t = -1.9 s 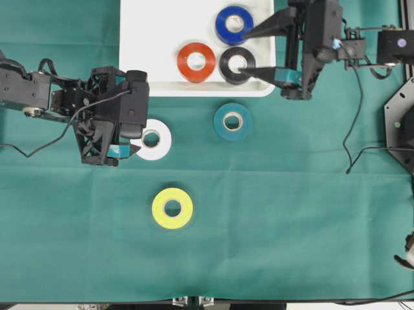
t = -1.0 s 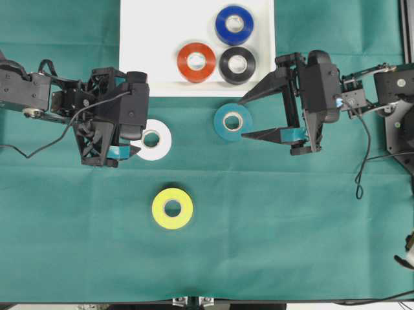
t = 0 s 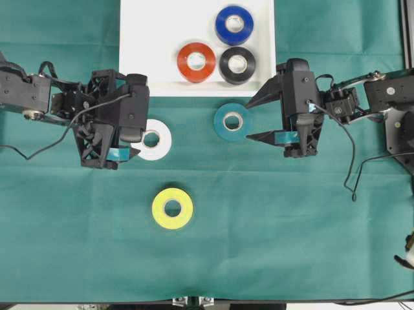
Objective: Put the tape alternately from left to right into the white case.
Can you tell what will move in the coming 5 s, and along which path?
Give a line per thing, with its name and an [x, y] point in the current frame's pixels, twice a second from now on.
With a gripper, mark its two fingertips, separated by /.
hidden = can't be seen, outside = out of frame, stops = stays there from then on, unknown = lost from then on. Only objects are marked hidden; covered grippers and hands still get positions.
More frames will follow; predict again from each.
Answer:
white tape roll: [151, 139] [151, 139] [151, 139] [151, 139] [151, 139] [151, 139] [151, 136] [148, 126] [149, 96] [150, 66] [156, 38]
robot's left gripper: [144, 116]/[140, 150] [141, 139]/[138, 172] [148, 144]/[144, 176] [150, 139]/[148, 170] [155, 140]/[153, 170] [155, 144]/[153, 164] [154, 150]/[154, 153] [149, 144]/[149, 148] [149, 142]/[149, 145] [153, 103]/[153, 106] [167, 49]/[167, 53]

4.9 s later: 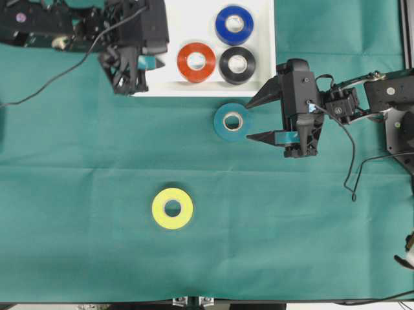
white tape roll: [150, 43] [177, 19] [190, 15] [190, 17] stops
robot's left gripper: [164, 57]/[164, 61] [185, 32]/[186, 36] [197, 27]/[197, 30] [197, 27]/[197, 32] [200, 13]/[201, 57] [199, 14]/[200, 58] [184, 21]/[185, 67] [160, 58]/[157, 103] [143, 88]/[137, 132] [140, 99]/[134, 143] [140, 99]/[134, 143]
robot's right gripper: [250, 140]/[250, 105] [250, 140]/[250, 105] [250, 140]/[250, 106] [250, 140]/[250, 106] [250, 140]/[250, 106] [250, 140]/[250, 106] [250, 140]/[250, 106] [250, 140]/[250, 106] [248, 140]/[248, 106] [245, 141]/[245, 108] [240, 146]/[239, 113]

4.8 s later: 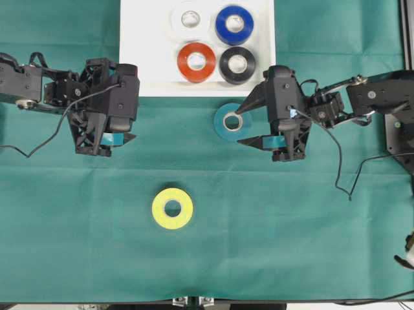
teal tape roll: [233, 121] [233, 121] [233, 121] [233, 121] [231, 121] [228, 120] [223, 122] [213, 119] [190, 89] [167, 67] [160, 63]
robot's right gripper: [241, 143]/[241, 110] [238, 146]/[239, 114] [234, 151]/[235, 119] [229, 147]/[231, 116] [227, 143]/[230, 118] [226, 140]/[227, 128] [221, 145]/[221, 133] [218, 147]/[218, 134] [191, 108]/[190, 95] [166, 85]/[165, 72] [162, 85]/[162, 73]

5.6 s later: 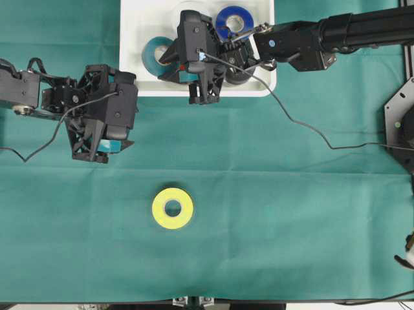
teal tape roll: [160, 56] [160, 57] [153, 65] stops
robot's left gripper: [139, 105]/[131, 149] [139, 105]/[131, 149] [138, 105]/[132, 149] [138, 105]/[132, 149] [138, 105]/[132, 149] [138, 105]/[132, 149] [138, 105]/[132, 149] [138, 106]/[132, 150] [143, 130]/[140, 175] [148, 155]/[159, 195] [152, 169]/[170, 206]
robot's right gripper: [161, 77]/[161, 65] [161, 79]/[161, 66] [160, 92]/[160, 60] [162, 95]/[161, 64] [179, 105]/[177, 72] [209, 124]/[206, 90] [222, 136]/[221, 103] [230, 136]/[231, 104] stops

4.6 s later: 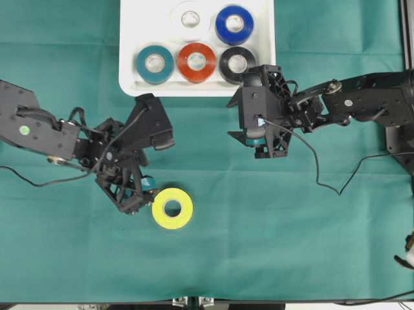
yellow tape roll: [172, 208] [172, 208] [172, 208] [172, 208] [173, 208] [173, 208] [170, 206] [168, 204] [165, 199] [162, 194] [159, 165]
robot's left gripper: [147, 158]/[161, 197] [153, 171]/[173, 207] [156, 183]/[175, 220] [156, 184]/[176, 220] [163, 185]/[181, 221] [158, 178]/[176, 213] [163, 191]/[165, 194] [162, 190]/[163, 193] [165, 189]/[166, 192] [156, 184]/[157, 186] [156, 154]/[157, 157]
robot's right gripper: [230, 136]/[231, 104] [230, 137]/[231, 105] [229, 139]/[229, 107] [229, 140]/[229, 108] [230, 140]/[230, 108] [232, 144]/[231, 112] stops

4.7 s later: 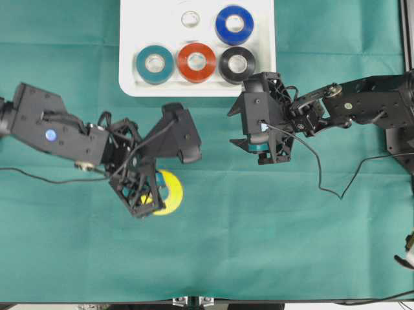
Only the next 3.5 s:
yellow tape roll: [161, 192] [158, 145] [155, 97] [152, 56] [151, 41] [151, 26] [152, 22] [154, 23]
robot's left gripper: [157, 178]/[158, 181] [153, 133]/[154, 135] [150, 80]/[151, 83] [146, 38]/[147, 40] [143, 16]/[144, 18] [145, 8]/[147, 10] [148, 3]/[157, 21] outside/[159, 32]

